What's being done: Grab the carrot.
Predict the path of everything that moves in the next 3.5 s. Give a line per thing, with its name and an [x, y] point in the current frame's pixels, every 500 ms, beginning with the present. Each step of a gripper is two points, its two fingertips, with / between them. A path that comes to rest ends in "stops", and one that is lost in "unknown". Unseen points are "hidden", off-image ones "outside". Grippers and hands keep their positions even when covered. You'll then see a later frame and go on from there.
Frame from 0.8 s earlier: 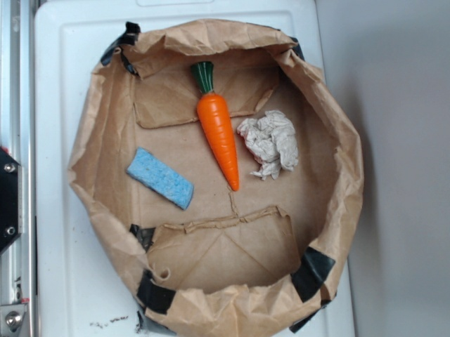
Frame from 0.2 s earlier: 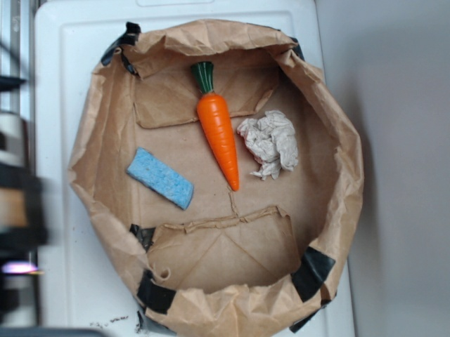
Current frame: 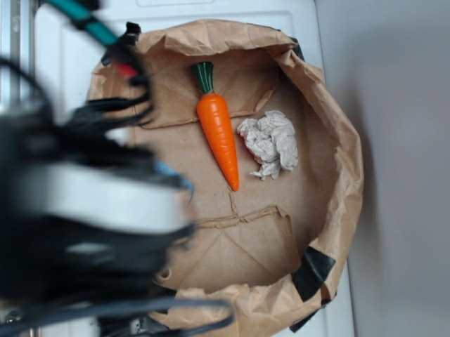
orange toy carrot: [217, 124] [217, 124] [217, 124] [217, 124] [217, 124] [216, 125] [211, 131] [209, 133]
robot's right gripper: [108, 186]/[113, 290] [303, 160]/[298, 250] [301, 153]/[297, 241] [269, 147]/[256, 228] [246, 116]/[225, 184] [249, 117]/[224, 174] [234, 123]/[217, 162] [235, 128]/[223, 165]

